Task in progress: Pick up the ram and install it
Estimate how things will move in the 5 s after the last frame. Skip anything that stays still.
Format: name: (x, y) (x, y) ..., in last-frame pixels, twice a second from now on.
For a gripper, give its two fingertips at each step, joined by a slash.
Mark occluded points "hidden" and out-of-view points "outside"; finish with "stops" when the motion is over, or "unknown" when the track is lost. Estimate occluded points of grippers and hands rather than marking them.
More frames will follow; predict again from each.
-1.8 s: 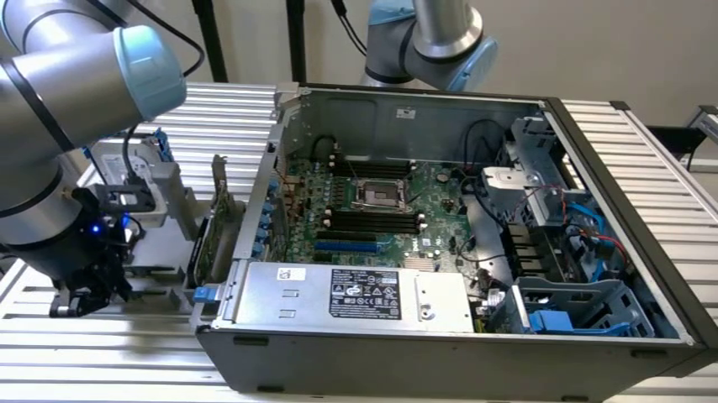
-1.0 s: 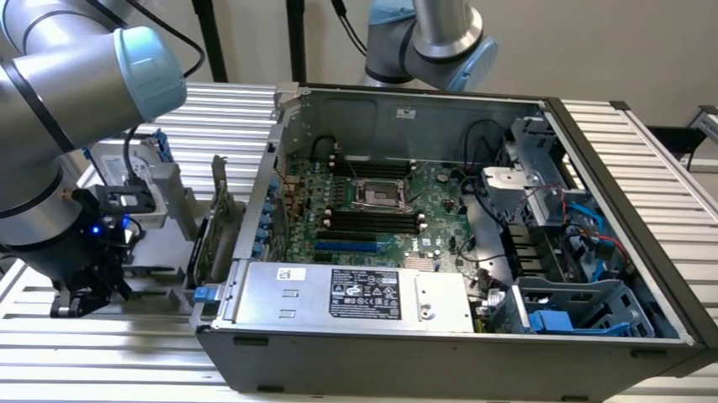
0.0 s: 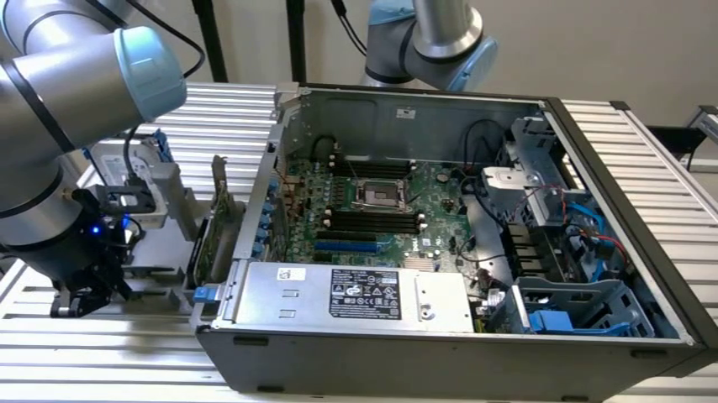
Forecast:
green RAM stick: (117, 292) (116, 292) (116, 291) (116, 290) (113, 287) (107, 280) (100, 272) (94, 265) (90, 254) (90, 238) (91, 222)
gripper: (120, 295)/(119, 298) (120, 295)/(119, 297) (120, 295)/(119, 297) (120, 294)/(119, 296) (119, 291)/(118, 293) (115, 285)/(114, 288) (109, 276)/(107, 279) (101, 265)/(100, 268) (95, 252)/(94, 255) (94, 237)/(92, 240) (96, 221)/(94, 223)

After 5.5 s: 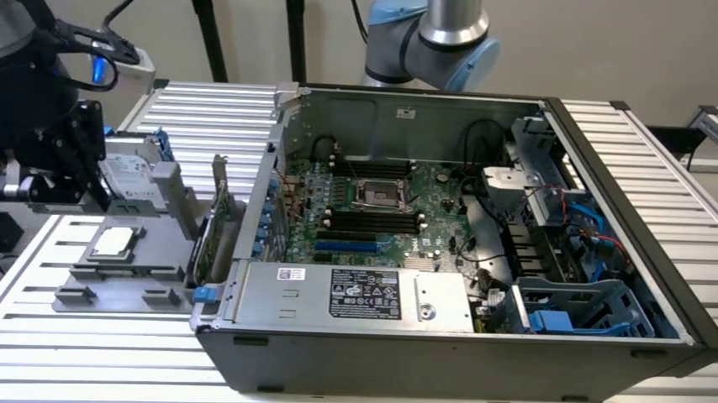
green RAM stick: (91, 206) (106, 197) (122, 189) (137, 180) (158, 179) (178, 178) (197, 177) (218, 177) (238, 176) (258, 176) (278, 176)
gripper: (100, 204)/(98, 207) (111, 190)/(110, 193) (130, 182)/(129, 185) (150, 178)/(149, 180) (170, 176)/(169, 178) (190, 174)/(189, 176) (209, 173)/(209, 175) (229, 172)/(228, 175) (249, 172)/(248, 175) (269, 172)/(269, 175) (289, 172)/(288, 175)

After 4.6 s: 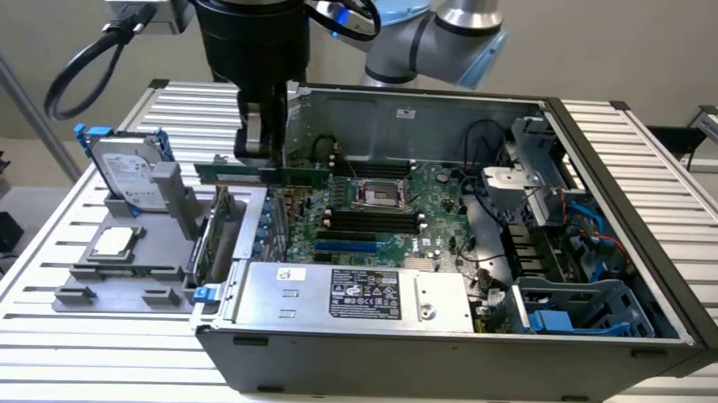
green RAM stick: (263, 176) (282, 176) (300, 173) (316, 169) (328, 161) (340, 153) (351, 149) (362, 148) (373, 147) (377, 149) (378, 150)
gripper: (273, 172)/(273, 175) (293, 172)/(292, 175) (312, 171)/(312, 173) (328, 166)/(328, 169) (339, 159)/(339, 161) (348, 151)/(349, 153) (358, 144)/(358, 146) (371, 140)/(371, 142) (382, 143)/(382, 145) (385, 147)/(385, 149) (386, 148)/(386, 150)

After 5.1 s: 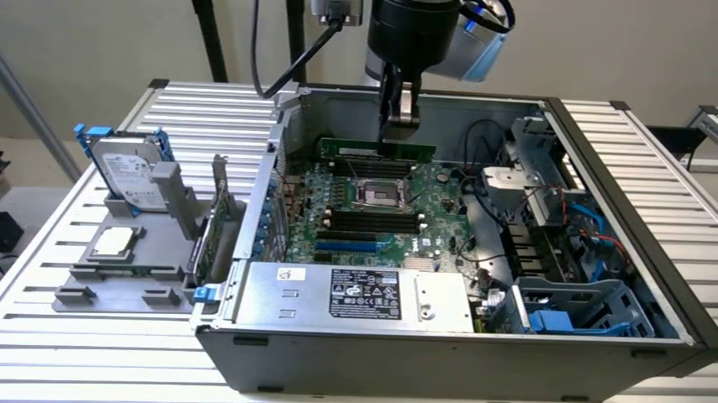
green RAM stick: (378, 150) (378, 150) (378, 149) (377, 148) (376, 147) (376, 151) (377, 157) (378, 162) (379, 168) (379, 175) (379, 182)
gripper: (386, 148)/(386, 150) (386, 148)/(386, 150) (386, 148)/(386, 150) (384, 148)/(384, 150) (383, 145)/(383, 146) (382, 149)/(382, 151) (382, 155)/(382, 157) (383, 160)/(384, 162) (384, 167)/(384, 169) (384, 173)/(384, 175) (384, 180)/(384, 182)

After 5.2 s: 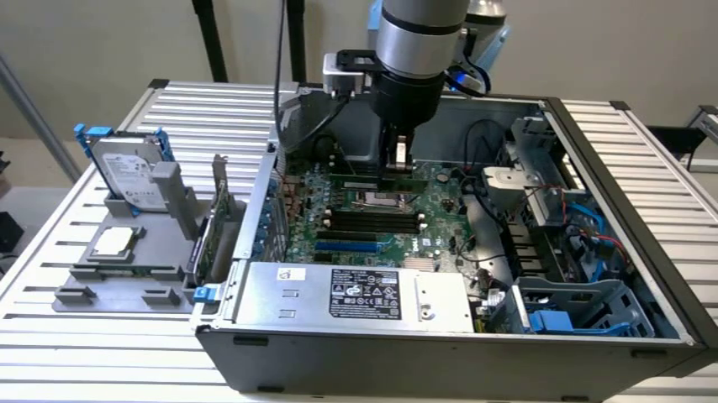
green RAM stick: (379, 185) (380, 189) (380, 194) (381, 199) (381, 203) (379, 206) (378, 209) (377, 211) stops
gripper: (384, 182)/(384, 184) (386, 188)/(386, 190) (387, 192)/(388, 194) (388, 196)/(388, 198) (387, 201)/(387, 203) (385, 205)/(385, 207) (384, 208)/(384, 210) (383, 211)/(383, 213) stops

